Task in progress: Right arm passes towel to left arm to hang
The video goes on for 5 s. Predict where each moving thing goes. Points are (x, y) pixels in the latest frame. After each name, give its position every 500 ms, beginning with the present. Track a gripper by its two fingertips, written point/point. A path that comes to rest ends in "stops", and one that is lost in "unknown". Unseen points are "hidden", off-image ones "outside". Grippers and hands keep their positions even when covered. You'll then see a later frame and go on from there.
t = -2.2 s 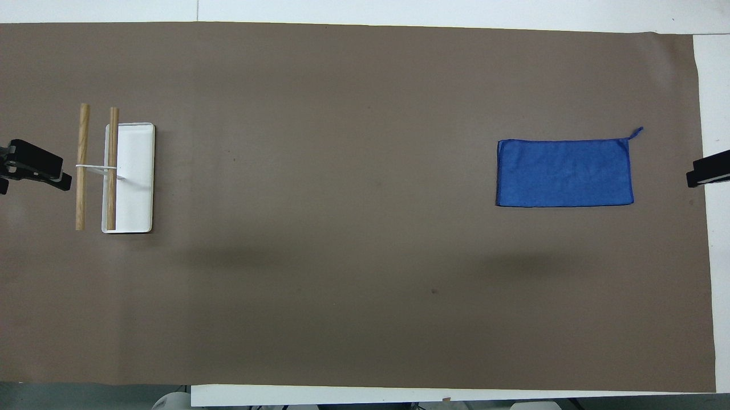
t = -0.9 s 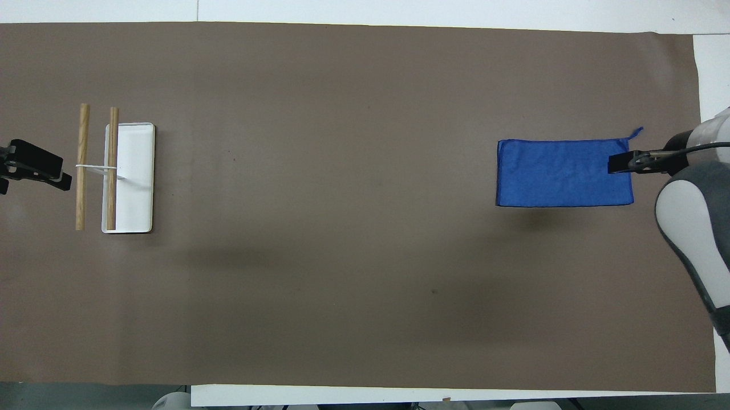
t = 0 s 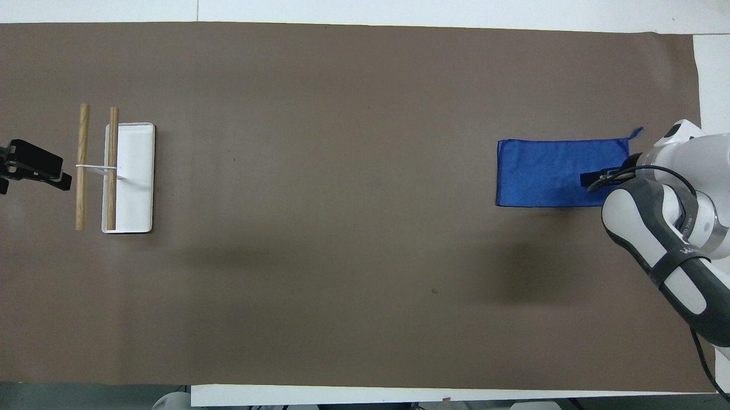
blue towel: (565, 173) (565, 173) (565, 173) (569, 172) (554, 172) (514, 180) (420, 188) (314, 178) (221, 173) (179, 178) (170, 179)
robot's left gripper: (63, 183)/(3, 188) (63, 183)/(3, 188) (63, 183)/(3, 188) (62, 183)/(3, 188) (62, 183)/(3, 188) (62, 183)/(3, 188) (62, 183)/(3, 188) (66, 180)/(6, 194) (119, 147)/(98, 197) (131, 150)/(126, 205) (138, 171)/(130, 223)
robot's right gripper: (623, 173)/(583, 178) (613, 174)/(578, 178) (607, 169)/(575, 176) (596, 169)/(586, 171) (581, 168)/(579, 168) (535, 169)/(532, 168) (435, 172)/(432, 170) (328, 162)/(327, 159) (242, 148)/(242, 144) (193, 159)/(193, 154) (193, 158)/(193, 154)

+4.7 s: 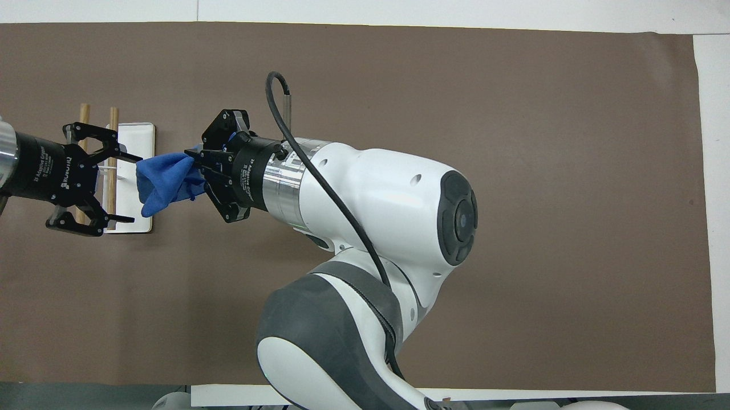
blue towel: (170, 180) (170, 179) (170, 174) (170, 169) (171, 169) (170, 168) (174, 163) (183, 158) (167, 156) (140, 146) (129, 141)
robot's left gripper: (135, 161)/(128, 215) (141, 171)/(135, 224) (169, 167)/(164, 218) (171, 155)/(170, 206) (174, 163)/(174, 184) (169, 168)/(169, 169) (168, 167)/(168, 169) (160, 147)/(160, 149) (145, 145)/(144, 146) (117, 125)/(117, 125) (106, 119)/(105, 120)
robot's right gripper: (193, 158)/(193, 154) (193, 158)/(193, 154) (192, 150)/(192, 145) (193, 148)/(193, 143) (193, 148)/(193, 143) (193, 148)/(193, 144) (193, 160)/(192, 132) (251, 180)/(224, 123) (397, 175)/(349, 152) (532, 139)/(479, 135) (690, 142)/(633, 138)

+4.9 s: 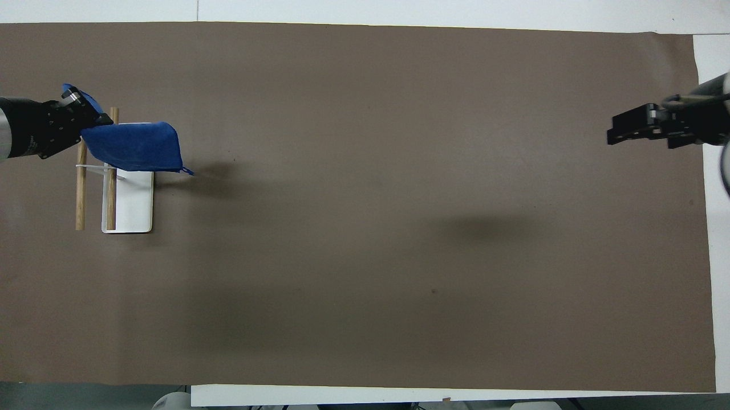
blue towel: (128, 142) (133, 137) (134, 138) (118, 142) (97, 141) (83, 145) (82, 152) (92, 158) (104, 159) stops
robot's left gripper: (104, 120)/(103, 121) (102, 113)/(102, 114) (102, 118)/(102, 119) (82, 117)/(82, 118) (63, 111)/(62, 112) (38, 115)/(37, 115) (38, 136)/(38, 137) (31, 150)/(23, 155) (6, 160)/outside outside (41, 182)/outside
robot's right gripper: (659, 141)/(602, 138) outside/(699, 150) outside/(702, 160) outside/(701, 159) outside/(698, 161) outside/(696, 165) outside/(694, 168) outside/(693, 169) outside/(693, 169) outside/(693, 169) outside/(687, 169)

